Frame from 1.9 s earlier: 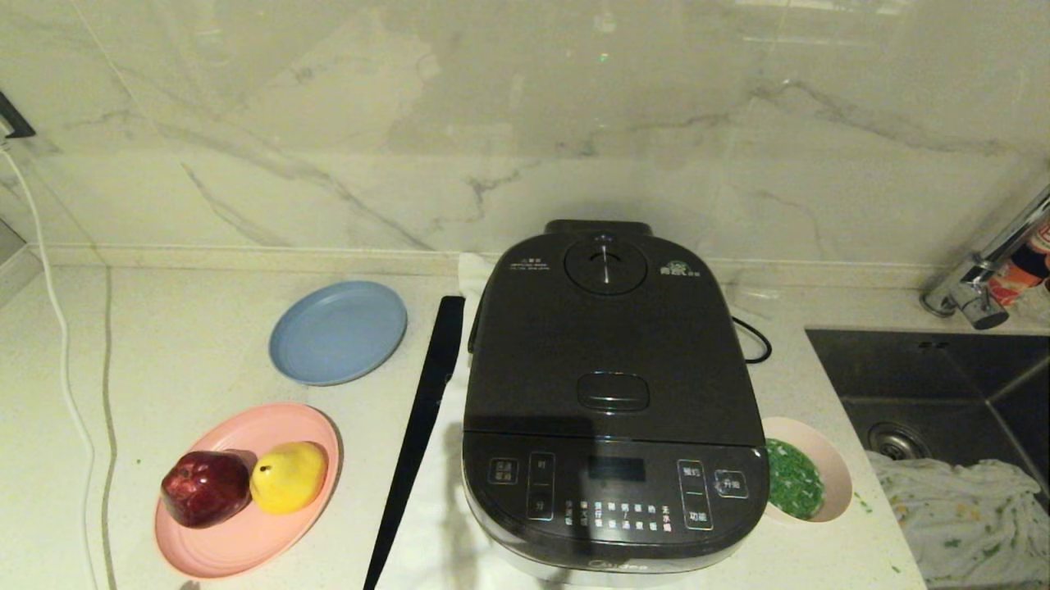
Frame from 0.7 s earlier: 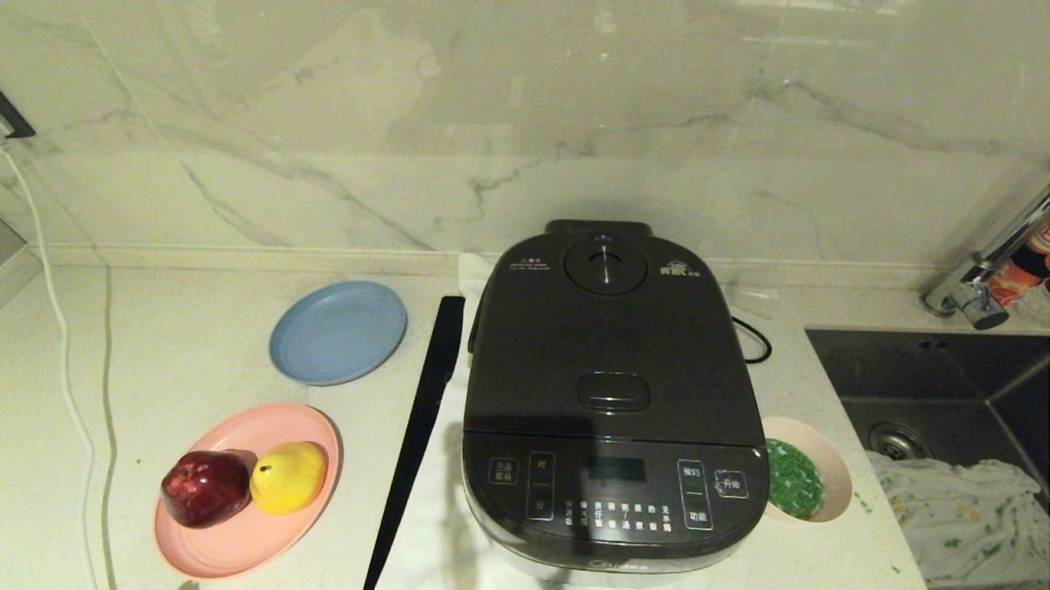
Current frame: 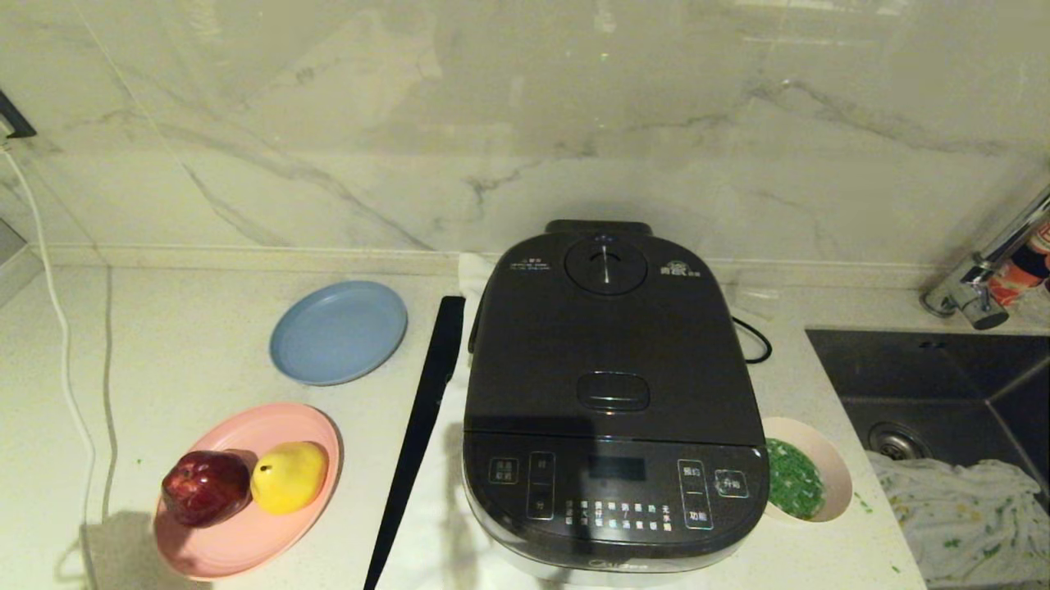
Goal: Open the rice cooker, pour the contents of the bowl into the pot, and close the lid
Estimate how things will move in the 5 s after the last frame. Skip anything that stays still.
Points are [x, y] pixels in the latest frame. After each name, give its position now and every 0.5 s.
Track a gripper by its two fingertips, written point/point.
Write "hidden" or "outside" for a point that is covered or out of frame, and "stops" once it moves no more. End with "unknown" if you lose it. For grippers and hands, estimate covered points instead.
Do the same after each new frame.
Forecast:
left gripper: outside [136, 213]/[139, 224] [510, 233]/[512, 243] [554, 311]/[555, 320] [597, 388]/[599, 398] [603, 389]/[604, 399] [608, 390]/[610, 399] [613, 390]/[614, 399] [602, 381]/[604, 391] [593, 375]/[595, 385] [607, 397]/[608, 407]

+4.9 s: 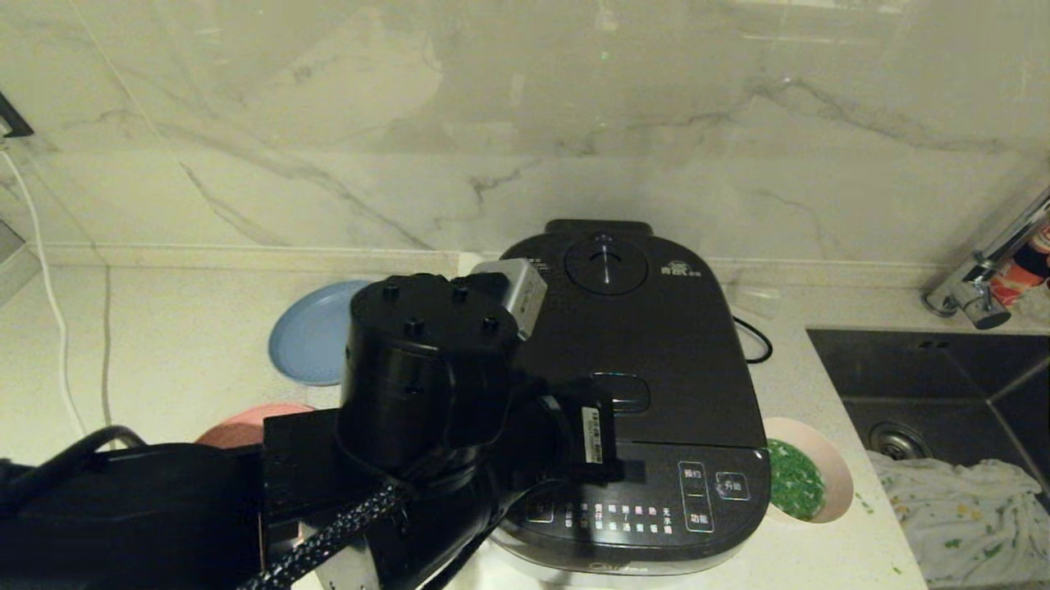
black rice cooker lid: [612, 338] [612, 338] [615, 333] [618, 328] [632, 208] [638, 150] [638, 147] [638, 147] [639, 132] [638, 114] [633, 102]
left gripper: [605, 398]/[607, 408] [616, 391]/[618, 400] [612, 380]/[614, 390] [607, 369]/[609, 379] [505, 207]/[506, 218] [415, 167]/[418, 180] [509, 315]/[512, 329] [592, 255]/[595, 266] [622, 191]/[624, 201] [628, 149]/[629, 159] [612, 129]/[614, 139]

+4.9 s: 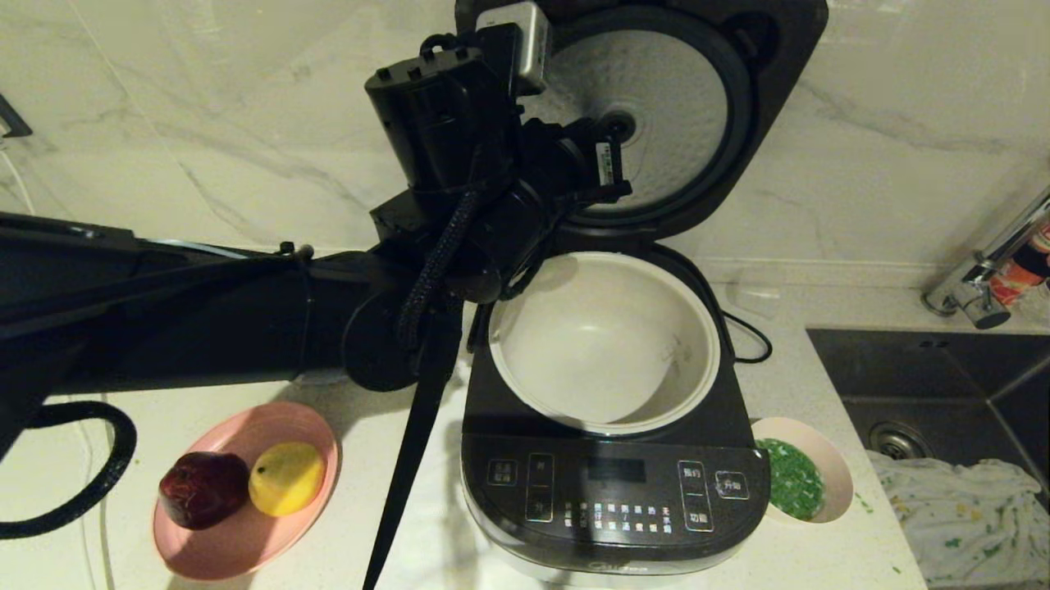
left gripper: [620, 128]/[622, 138] [563, 138]/[564, 148] [396, 142]/[399, 153] outside outside outside outside outside outside outside outside

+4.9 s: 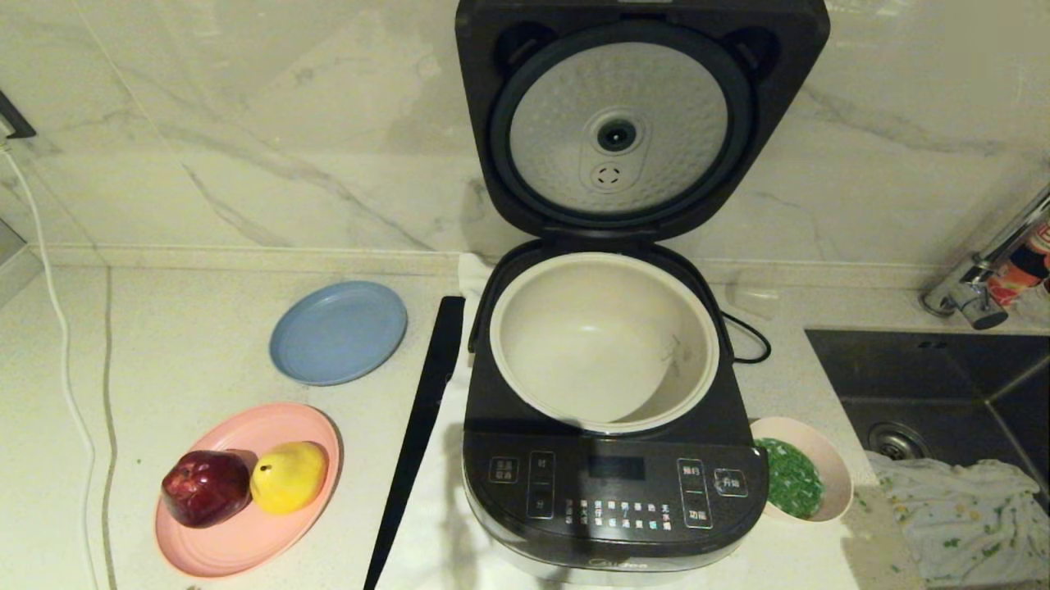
right gripper: outside outside [943, 402]/[955, 403] [936, 393]/[947, 394] [925, 378]/[934, 380] [916, 368]/[925, 370] [910, 362]/[918, 364] [903, 356]/[911, 358] [898, 355]/[906, 357] [899, 362]/[907, 363] [899, 373]/[907, 374]

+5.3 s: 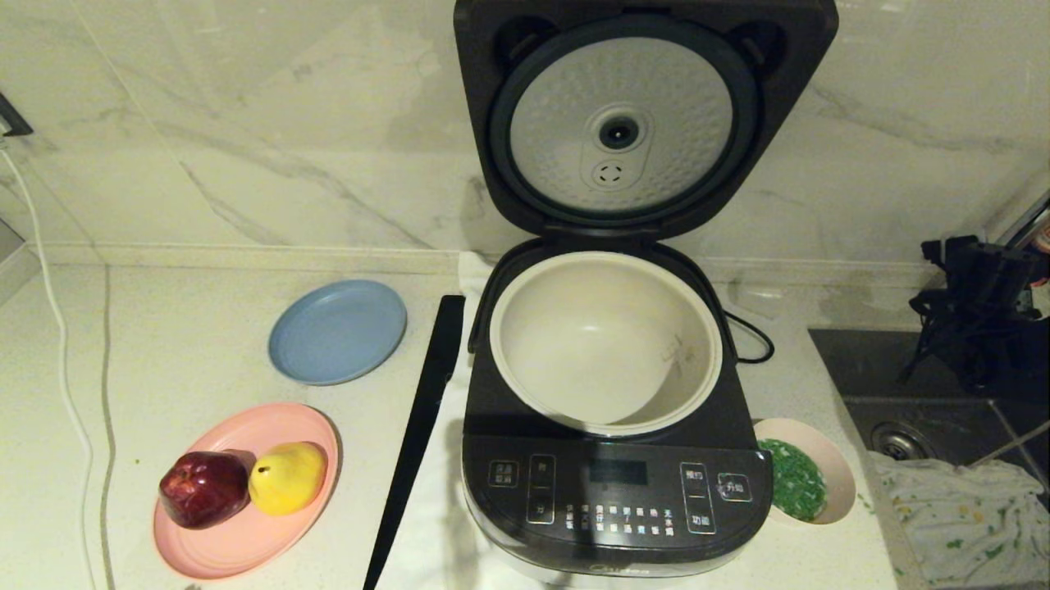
right gripper: [899, 379]/[907, 380] [894, 374]/[902, 375] [909, 362]/[927, 367] [899, 428]/[914, 436] [889, 494]/[901, 505] [857, 499]/[871, 514] [830, 484]/[847, 504] [807, 473]/[826, 497] [801, 476]/[820, 499] [805, 482]/[819, 498] [818, 489]/[824, 497]

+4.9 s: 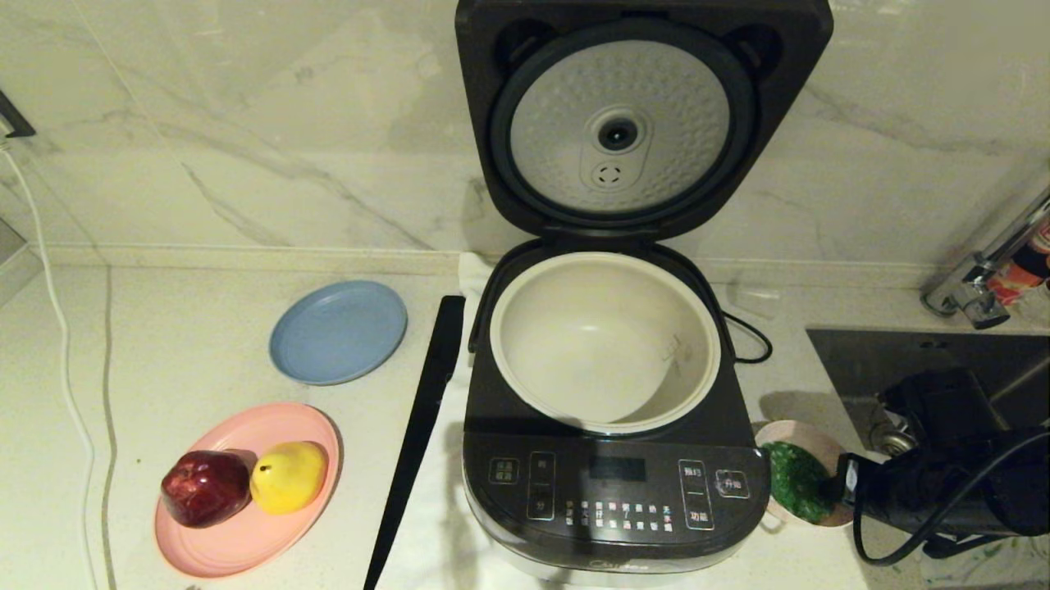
pink bowl of chopped greens: [806, 474] [817, 469] [860, 453] [962, 434] [1029, 423] hidden hidden hidden hidden hidden hidden
right gripper: [815, 490]/[822, 498] [827, 484]/[832, 492] [881, 472]/[885, 480] outside outside outside outside outside outside outside outside

